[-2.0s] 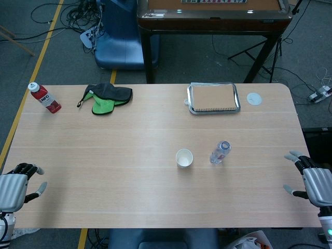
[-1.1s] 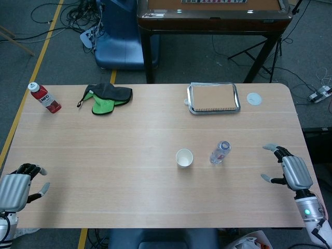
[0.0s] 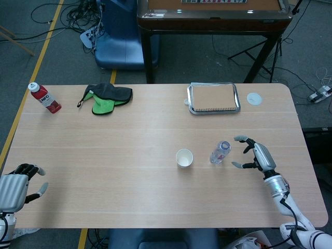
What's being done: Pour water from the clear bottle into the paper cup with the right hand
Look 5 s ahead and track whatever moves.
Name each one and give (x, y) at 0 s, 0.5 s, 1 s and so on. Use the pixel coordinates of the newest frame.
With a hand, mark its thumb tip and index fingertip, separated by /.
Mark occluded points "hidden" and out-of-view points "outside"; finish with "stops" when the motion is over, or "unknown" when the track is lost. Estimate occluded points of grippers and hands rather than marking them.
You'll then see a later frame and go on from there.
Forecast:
clear plastic water bottle: (220, 153) (220, 153) (220, 153) (220, 153) (220, 152) (218, 152) (218, 152) (219, 153) (219, 151) (220, 149) (220, 146)
right robot hand: (232, 163)/(234, 139) (227, 162)/(229, 139) (222, 161)/(223, 140) (218, 161)/(220, 141) (216, 161)/(218, 142) (214, 161)/(216, 143) (213, 161)/(216, 143) (213, 162)/(216, 145) (212, 159)/(216, 144) (213, 157)/(215, 142) (215, 156)/(215, 139)

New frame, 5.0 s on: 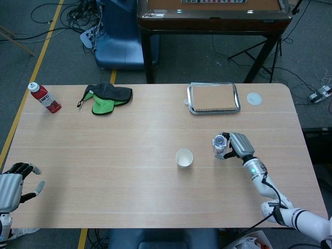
clear plastic water bottle: (220, 146) (215, 146) (210, 148) (209, 147) (210, 148) (208, 149) (209, 149) (212, 148) (214, 148) stops
right robot hand: (215, 156)/(215, 139) (214, 156)/(212, 138) (212, 156)/(209, 140) (214, 155)/(209, 140) (215, 155)/(209, 140) (214, 155)/(206, 141) (214, 155)/(206, 142) (215, 154)/(208, 141) (217, 154)/(210, 141) stops

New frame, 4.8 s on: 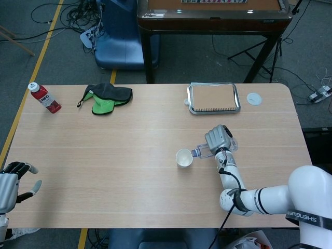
clear plastic water bottle: (216, 148) (215, 150) (210, 151) (209, 151) (211, 151) (213, 153) (214, 154) (215, 153) (214, 151) stops
right robot hand: (218, 154)/(211, 141) (217, 156)/(210, 142) (214, 157)/(208, 143) (213, 158)/(208, 142) (213, 159)/(210, 142) (212, 161)/(211, 142) (210, 162)/(212, 143) (209, 162)/(212, 144) (210, 161)/(211, 142) (216, 161)/(215, 136) (225, 162)/(223, 132)

